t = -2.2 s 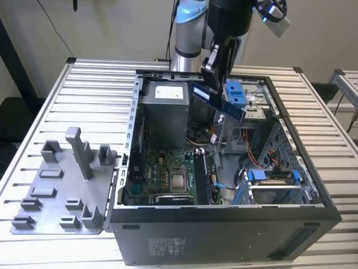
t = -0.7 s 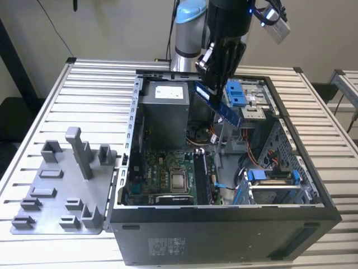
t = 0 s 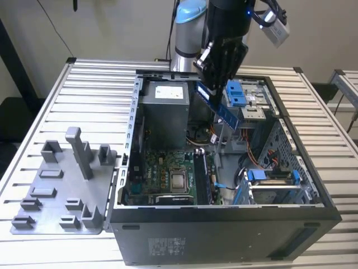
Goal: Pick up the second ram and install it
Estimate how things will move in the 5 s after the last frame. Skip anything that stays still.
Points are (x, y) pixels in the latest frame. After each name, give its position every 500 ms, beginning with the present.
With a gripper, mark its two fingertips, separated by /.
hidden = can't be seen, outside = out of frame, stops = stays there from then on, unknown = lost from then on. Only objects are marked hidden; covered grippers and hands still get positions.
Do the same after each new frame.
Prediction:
blue RAM stick: (218, 106) (217, 107) (216, 109) (216, 110) (215, 111) (215, 112) (214, 113) (214, 113) stops
black two-finger gripper: (214, 105)/(217, 103) (214, 106)/(217, 104) (213, 107)/(216, 105) (213, 107)/(216, 106) (212, 107)/(216, 106) (212, 108)/(216, 107) (211, 108)/(215, 108) stops

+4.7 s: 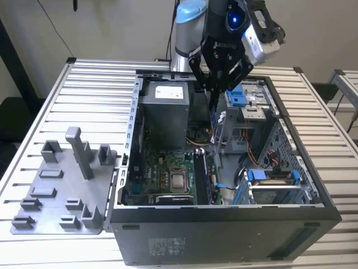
blue RAM stick: (213, 115) (214, 116) (215, 117) (215, 117) (215, 118) (215, 119) (214, 120) (214, 120) (214, 121) stops
black two-finger gripper: (210, 110)/(214, 110) (212, 111)/(215, 111) (213, 112)/(216, 112) (213, 112)/(216, 112) (213, 113)/(216, 113) (213, 114)/(216, 114) (212, 114)/(216, 114) (212, 115)/(216, 115) (212, 116)/(216, 116) stops

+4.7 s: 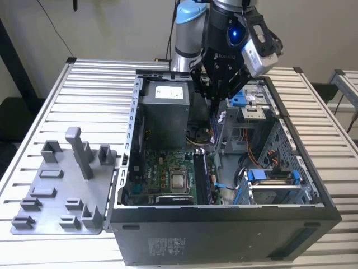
blue RAM stick: (214, 123) (213, 123) (213, 124) (213, 126) (213, 127) (212, 130) (211, 133) (210, 136) (208, 141) (206, 145) (205, 148)
black two-finger gripper: (211, 118)/(215, 118) (211, 118)/(215, 118) (211, 119)/(215, 119) (211, 121)/(214, 121) (210, 123)/(214, 123) (209, 125)/(213, 125) (208, 128)/(212, 128) (207, 132)/(211, 132) (205, 136)/(209, 136) (203, 140)/(207, 140) (202, 144)/(206, 144)

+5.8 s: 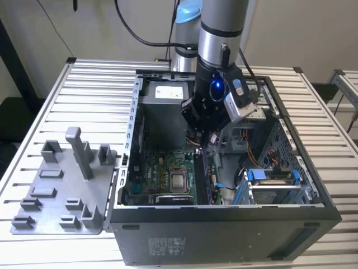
blue RAM stick: (204, 153) (203, 156) (203, 160) (203, 164) (202, 169) (202, 172) (202, 174) (202, 176) stops
black two-finger gripper: (201, 149)/(205, 149) (201, 152)/(205, 152) (200, 155)/(204, 155) (200, 160)/(204, 160) (200, 164)/(203, 164) (200, 167)/(203, 167) (200, 170)/(203, 170) (199, 172)/(203, 172) stops

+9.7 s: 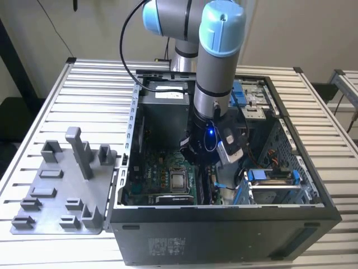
black two-finger gripper: (199, 178)/(202, 178) (199, 176)/(204, 176) (198, 174)/(205, 174) stops

